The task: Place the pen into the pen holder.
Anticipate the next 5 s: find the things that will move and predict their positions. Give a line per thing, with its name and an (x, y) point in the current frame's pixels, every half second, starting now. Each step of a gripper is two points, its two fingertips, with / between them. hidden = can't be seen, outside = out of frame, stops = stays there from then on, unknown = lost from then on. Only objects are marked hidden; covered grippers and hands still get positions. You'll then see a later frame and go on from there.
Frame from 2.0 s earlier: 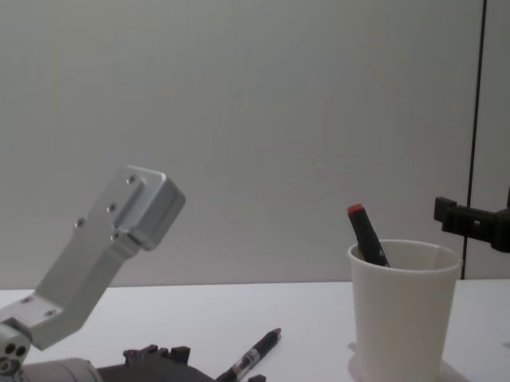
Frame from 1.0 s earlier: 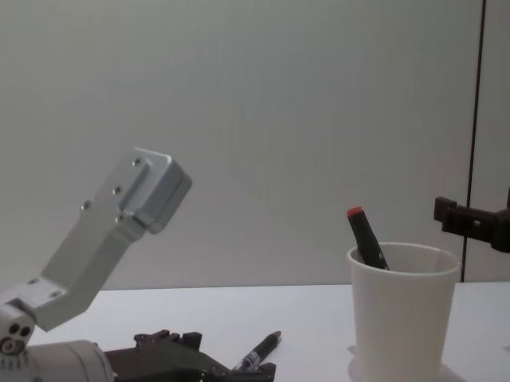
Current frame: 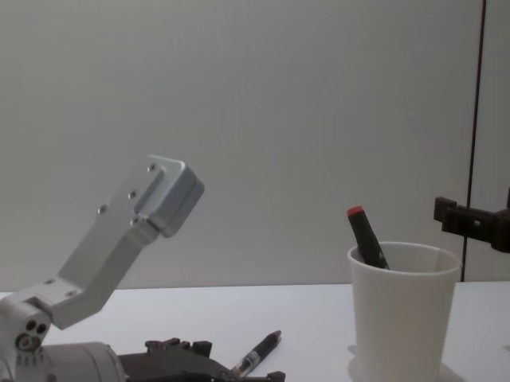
black ballpoint pen: (245, 365) (245, 365) (245, 366) (246, 367) (251, 369) (256, 372) (253, 365) (239, 327) (227, 278) (237, 181) (282, 83)
left gripper: (203, 349)/(277, 380) (206, 352)/(280, 380) (213, 355)/(276, 380) (223, 360)/(268, 378) (233, 364)/(257, 375) (235, 365)/(254, 373) (232, 357)/(251, 366) (220, 322)/(238, 330) (208, 275)/(226, 282) (216, 179)/(235, 186) (261, 81)/(280, 88)

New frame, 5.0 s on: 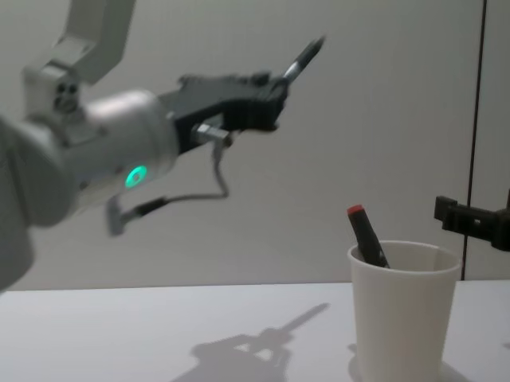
black ballpoint pen: (282, 83) (358, 17) (335, 24) (312, 31) (284, 41) (272, 53) (270, 60) stops
left gripper: (261, 81)/(280, 88) (338, 15)/(359, 23) (315, 22)/(335, 30) (292, 29)/(311, 37) (265, 39)/(284, 45) (250, 50)/(270, 56) (249, 59)/(269, 64) (249, 62)/(269, 67) stops
right gripper: (442, 208)/(508, 213) (429, 197)/(497, 204) (414, 150)/(469, 176) (399, 103)/(440, 149) (400, 105)/(441, 151) (386, 68)/(418, 127) (365, 11)/(387, 79) (346, 16)/(367, 86) (326, 36)/(349, 107) (320, 37)/(341, 111) (321, 23)/(338, 99)

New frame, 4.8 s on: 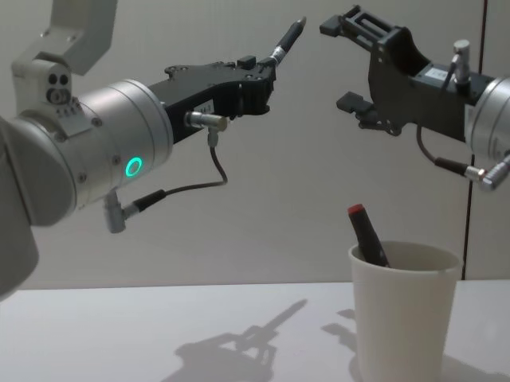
right gripper: (329, 27)/(347, 103) (308, 16)/(324, 93) (281, 16)/(301, 92) (254, 17)/(278, 90) (247, 14)/(272, 88) (253, 10)/(278, 85) (259, 6)/(284, 82) (258, 8)/(282, 84) (257, 9)/(279, 87) (259, 17)/(277, 81) (263, 28)/(276, 71)

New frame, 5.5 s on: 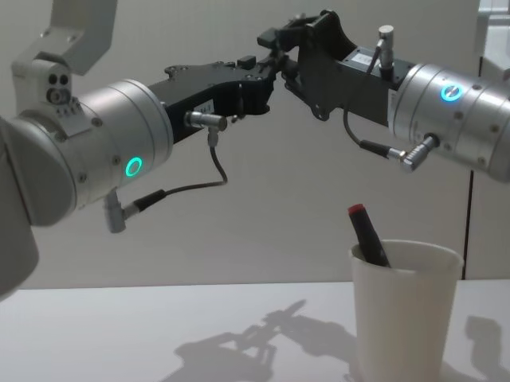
black ballpoint pen: (269, 64) (267, 61) (267, 61) (320, 43) (380, 39) (418, 61) (415, 69) (423, 44) (430, 19) (483, 47) (461, 74)
left gripper: (249, 64)/(269, 68) (247, 63)/(270, 68) (234, 62)/(290, 70) (226, 62)/(297, 72) (214, 54)/(295, 67) (180, 26)/(260, 35) (135, 0)/(213, 0) (113, 0)/(192, 0) (92, 0)/(171, 0) outside outside
right gripper: (267, 40)/(274, 61) (268, 41)/(275, 58) (269, 41)/(275, 57) (322, 21)/(329, 37) (381, 15)/(389, 29) (415, 37)/(425, 48) (407, 48)/(418, 56) (413, 24)/(425, 28) (419, 0)/(433, 0) (471, 16)/(485, 21) (448, 47)/(462, 51)

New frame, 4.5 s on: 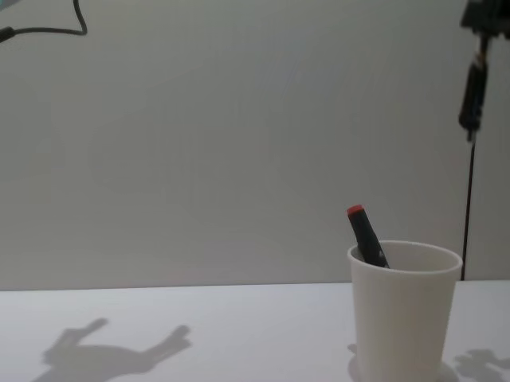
black ballpoint pen: (483, 47) (461, 74) (435, 101) (411, 131) (401, 172) (388, 223) (375, 274) (373, 284) stops
right gripper: (471, 16)/(485, 21) (448, 47)/(462, 51) (420, 79)/(435, 81) (395, 112)/(410, 113) (386, 139)/(404, 139) (380, 157)/(405, 155) (373, 174)/(406, 171) (407, 142)/(434, 141) (450, 98)/(469, 99) (493, 54)/(503, 58) outside

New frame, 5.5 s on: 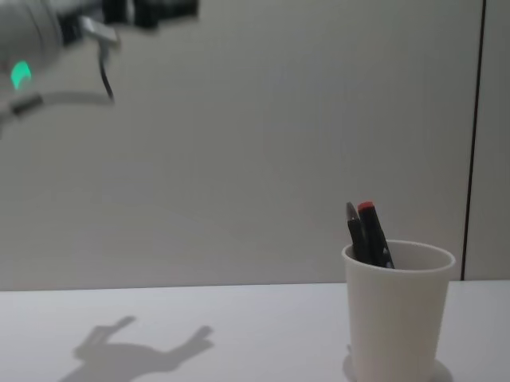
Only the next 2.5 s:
left gripper: (114, 0)/(192, 2) (165, 128)/(242, 157) (177, 167)/(253, 194) stops
right gripper: outside (493, 122)/(508, 126) (459, 186)/(508, 190) (442, 210)/(508, 214) stops

